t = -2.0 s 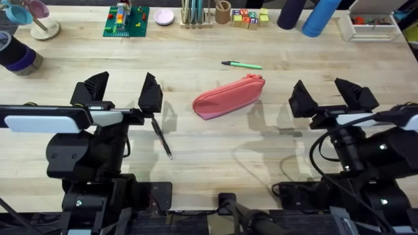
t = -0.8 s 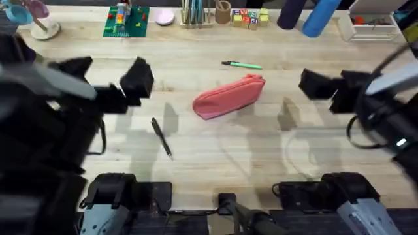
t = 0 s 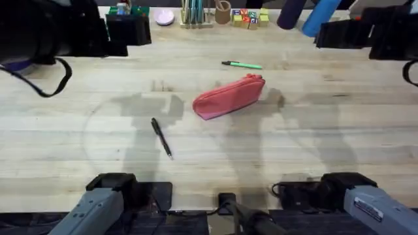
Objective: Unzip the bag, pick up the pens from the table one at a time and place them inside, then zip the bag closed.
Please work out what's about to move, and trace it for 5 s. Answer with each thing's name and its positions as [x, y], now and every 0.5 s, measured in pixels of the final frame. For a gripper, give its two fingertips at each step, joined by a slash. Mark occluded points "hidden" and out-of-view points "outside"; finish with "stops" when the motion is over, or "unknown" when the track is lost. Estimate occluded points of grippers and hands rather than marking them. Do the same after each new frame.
robot's left gripper: [91, 31]/[138, 31] [99, 32]/[144, 32] [123, 31]/[163, 42] [153, 45]/[182, 74] [158, 45]/[182, 82] [160, 44]/[183, 82] [168, 68]/[185, 102] [176, 73]/[190, 103] [197, 84]/[206, 109] [203, 86]/[210, 111] [206, 93]/[209, 102]

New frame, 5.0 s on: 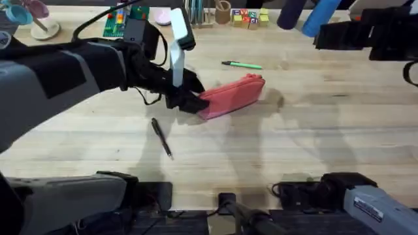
robot's right gripper: [319, 38]/[359, 39] [317, 39]/[356, 39] [290, 49]/[322, 47] [273, 30]/[304, 29] [263, 22]/[293, 22] [258, 24]/[288, 23] [259, 25]/[288, 24] [257, 32]/[286, 31] [245, 51]/[272, 48] [243, 58]/[270, 55] [234, 71]/[258, 67]

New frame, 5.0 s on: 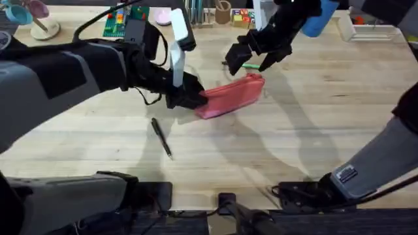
robot's right gripper: [234, 71]/[258, 67] [234, 77]/[258, 73] [241, 76]/[255, 74] [246, 75]/[254, 74] [252, 73]/[252, 73] [253, 73]/[253, 73] [253, 62]/[253, 62] [254, 60]/[254, 60] [254, 58]/[254, 58] [253, 59]/[253, 59] [243, 63]/[244, 63]

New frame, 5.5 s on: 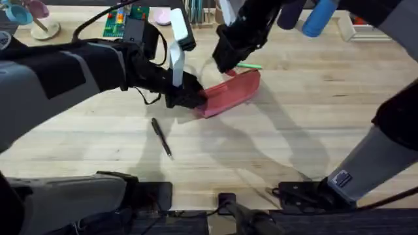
robot's left gripper: [207, 97]/[207, 97] [207, 97]/[207, 97] [207, 97]/[207, 97] [207, 97]/[207, 97] [207, 97]/[207, 97] [207, 97]/[207, 97] [204, 85]/[211, 110] [200, 83]/[210, 106] [173, 57]/[197, 86] [151, 59]/[184, 90] [150, 59]/[183, 89]
robot's right gripper: [223, 68]/[223, 68] [208, 72]/[208, 72] [193, 81]/[193, 81] [192, 82]/[193, 82] [194, 75]/[222, 69] [219, 50]/[251, 40] [223, 50]/[254, 38] [225, 54]/[252, 36] [231, 56]/[253, 33] [239, 49]/[241, 12] [245, 51]/[237, 14]

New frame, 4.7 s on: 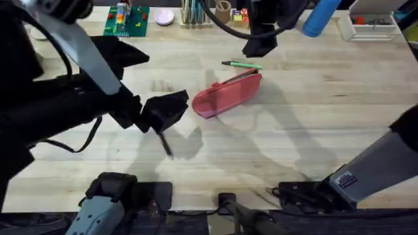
robot's right gripper: [242, 48]/[237, 10] [249, 59]/[240, 25] [242, 51]/[242, 50] [239, 57]/[239, 57] [235, 64]/[235, 64] [230, 77]/[230, 76] [227, 84]/[227, 84] [226, 90]/[226, 90] [228, 95]/[225, 88] [232, 104]/[222, 80] [232, 104]/[224, 79]

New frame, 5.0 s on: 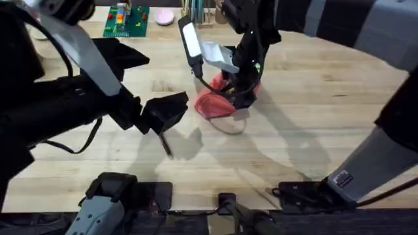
robot's right gripper: [232, 104]/[224, 79] [242, 83]/[241, 52] [262, 64]/[275, 37] [271, 62]/[286, 35] [272, 62]/[287, 34] [271, 53]/[284, 22] [268, 53]/[278, 25] [262, 68]/[268, 44] [255, 71]/[259, 48] [254, 73]/[257, 51] [252, 76]/[255, 56]

